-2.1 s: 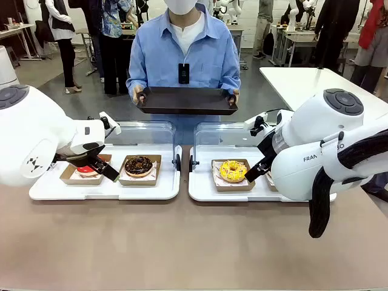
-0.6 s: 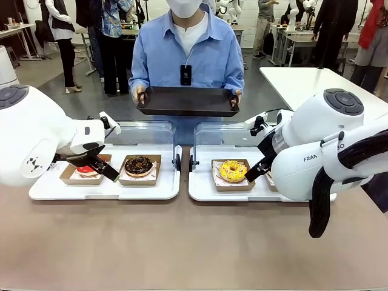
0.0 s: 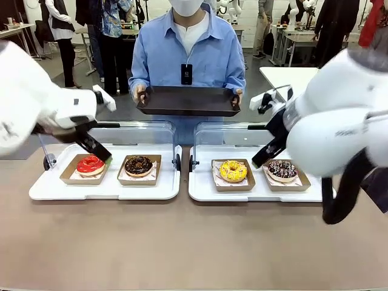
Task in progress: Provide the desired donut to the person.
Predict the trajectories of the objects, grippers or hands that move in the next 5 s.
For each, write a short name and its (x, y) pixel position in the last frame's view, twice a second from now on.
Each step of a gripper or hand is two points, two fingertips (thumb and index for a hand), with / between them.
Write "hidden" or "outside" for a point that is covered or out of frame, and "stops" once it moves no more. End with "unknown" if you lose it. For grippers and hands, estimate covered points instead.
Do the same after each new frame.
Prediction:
black serving tray: (189, 101) (190, 100) (193, 99) (197, 99) (198, 99) (193, 98) (192, 98) (193, 97) (195, 96) (197, 94) (196, 90)
hand on the left: (142, 92)/(143, 102) (144, 91)/(145, 100) (146, 90)/(147, 99) (151, 90)/(152, 99) (152, 90)/(153, 99) (147, 90)/(148, 99) (146, 89)/(147, 98) (147, 88)/(148, 97) (142, 89)/(143, 104) (128, 82)/(123, 93) (142, 94)/(138, 118)
hand on the right: (238, 92)/(234, 104) (239, 91)/(236, 102) (240, 90)/(238, 101) (243, 91)/(241, 103) (244, 91)/(242, 103) (238, 87)/(237, 99) (234, 87)/(236, 99) (234, 87)/(236, 99) (236, 87)/(238, 99) (239, 84)/(241, 98) (238, 79)/(241, 92)
robot's left gripper: (109, 161)/(89, 146) (88, 105)/(65, 90) (86, 99)/(62, 83) (83, 98)/(63, 84) (37, 91)/(40, 82) outside/(9, 76) outside outside stops
robot's right gripper: (277, 150)/(256, 164) (308, 99)/(281, 112) (310, 88)/(282, 101) (313, 88)/(287, 100) (358, 86)/(359, 89) (387, 103)/outside outside outside stops

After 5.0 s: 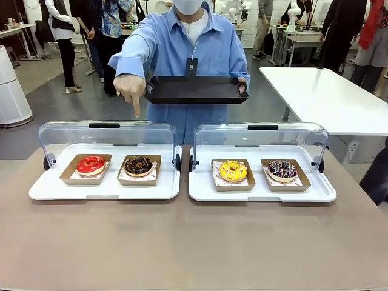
black serving tray: (196, 90) (192, 91) (189, 93) (186, 95) (187, 95) (190, 94) (194, 93) stops
hand on the left: (142, 94)/(138, 118) (134, 93)/(132, 117) (131, 93)/(129, 116) (127, 92)/(126, 115) (128, 91)/(128, 114) (133, 90)/(132, 112) (137, 89)/(136, 111) stops
hand on the right: (238, 79)/(241, 92) (234, 80)/(237, 93) (230, 82)/(233, 95) (227, 83)/(230, 96) (227, 84)/(230, 97) (232, 83)/(234, 96) (236, 83)/(238, 96) stops
robot's left gripper: outside outside outside outside outside (18, 129)/(35, 106) (76, 185)/(93, 160) (97, 185)/(112, 164) (102, 184)/(117, 165) (102, 184)/(117, 165) (104, 187)/(118, 167)

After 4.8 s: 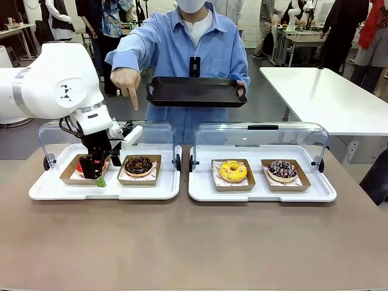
chocolate donut in a paper box: (139, 169) (139, 169) (139, 169) (139, 169) (139, 169) (139, 169) (140, 171) (141, 173) (135, 167) (127, 153) (135, 107)
hand on the left: (138, 87)/(136, 110) (133, 90)/(132, 112) (136, 90)/(135, 113) (136, 91)/(135, 113) (139, 91)/(138, 105) (145, 91)/(146, 101) (150, 89)/(150, 100) (151, 87)/(148, 98) (150, 86)/(147, 98) stops
robot's left gripper: (103, 185)/(118, 166) (104, 189)/(118, 170) (110, 187)/(122, 168) (113, 189)/(125, 171) (116, 189)/(124, 176) (118, 188)/(124, 179) (121, 185)/(122, 184) (122, 184)/(122, 184) (115, 175)/(115, 175) (99, 157)/(99, 157) (107, 113)/(107, 113)

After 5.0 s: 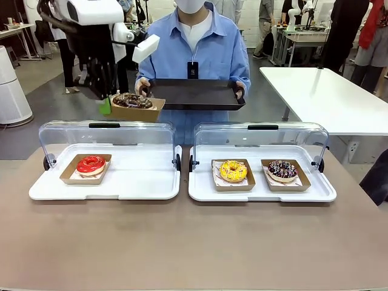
chocolate donut in a paper box: (135, 107) (136, 107) (138, 105) (140, 99) (143, 93) (151, 83) (155, 84) (152, 91) (150, 94) stops
black serving tray: (193, 95) (188, 102) (184, 107) (183, 108) (183, 108) stops
hand on the left: (149, 85)/(145, 95) (141, 89)/(134, 101) (134, 92)/(126, 106) (132, 93)/(126, 107) (131, 93)/(126, 109) (128, 92)/(125, 108) (127, 91)/(125, 108) (125, 92)/(124, 108) stops
hand on the right: (237, 83)/(238, 98) (237, 88)/(241, 105) (236, 93)/(242, 112) (236, 93)/(242, 112) stops
robot's left gripper: (107, 113)/(107, 113) (110, 110)/(110, 110) (110, 110)/(110, 110) (110, 110)/(110, 110) (114, 102)/(114, 102) (131, 82)/(131, 82) (137, 86)/(137, 85) (135, 92)/(135, 92) (133, 97)/(133, 97) (130, 99)/(132, 96) (126, 99)/(133, 91)

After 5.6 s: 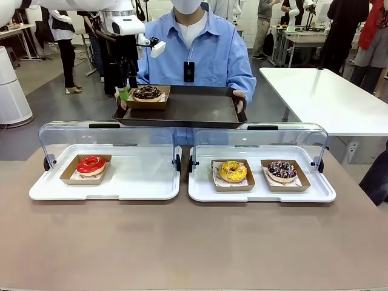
chocolate donut in a paper box: (148, 97) (149, 98) (145, 100) (146, 97) (148, 94) (156, 94) (160, 96) stops
black serving tray: (180, 107) (181, 107) (178, 109) (179, 105) (181, 102) (184, 101) (187, 103) stops
hand on the left: (124, 93)/(124, 109) (127, 92)/(126, 109) (122, 94)/(122, 111) (123, 91)/(124, 108) (126, 89)/(127, 105) (138, 90)/(137, 103) (142, 93)/(142, 104) stops
hand on the right: (233, 92)/(239, 112) (233, 92)/(238, 111) (229, 93)/(235, 112) (228, 90)/(235, 107) (227, 88)/(234, 104) (226, 90)/(231, 104) (228, 93)/(232, 106) (227, 93)/(231, 106) (227, 92)/(231, 105) (240, 85)/(247, 92) (272, 72)/(280, 75)
robot's left gripper: (125, 98)/(134, 87) (121, 91)/(132, 80) (86, 98)/(102, 83) (63, 123)/(81, 102) (60, 127)/(79, 105) (61, 126)/(79, 104) (38, 114)/(52, 93) outside/(11, 114) outside/(0, 124) stops

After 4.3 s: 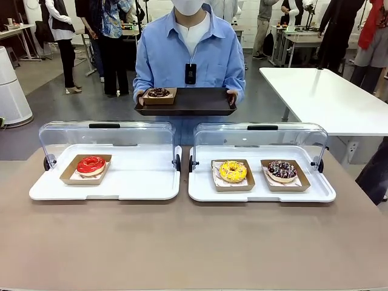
chocolate donut in a paper box: (159, 96) (159, 95) (161, 94) (158, 94) (156, 94) (154, 94) (152, 93) (154, 93) (157, 93) (160, 92) (162, 91)
black serving tray: (186, 102) (187, 100) (187, 100) (185, 100) (182, 100) (180, 100) (178, 99) (181, 99) (185, 98) (188, 98) (190, 97)
hand on the right: (227, 92)/(231, 104) (259, 74)/(270, 75) (290, 68)/(295, 75) (291, 79)/(295, 91) (291, 91)/(295, 107) (291, 99)/(295, 118) (288, 95)/(292, 113) (288, 95)/(291, 113) (291, 96)/(292, 114) (293, 96)/(294, 115) (294, 97)/(295, 115)
robot's right gripper: outside outside outside outside outside outside (376, 121)/outside (341, 154)/(354, 173) (320, 167)/(335, 188) (307, 169)/(321, 189) (308, 168)/(322, 188)

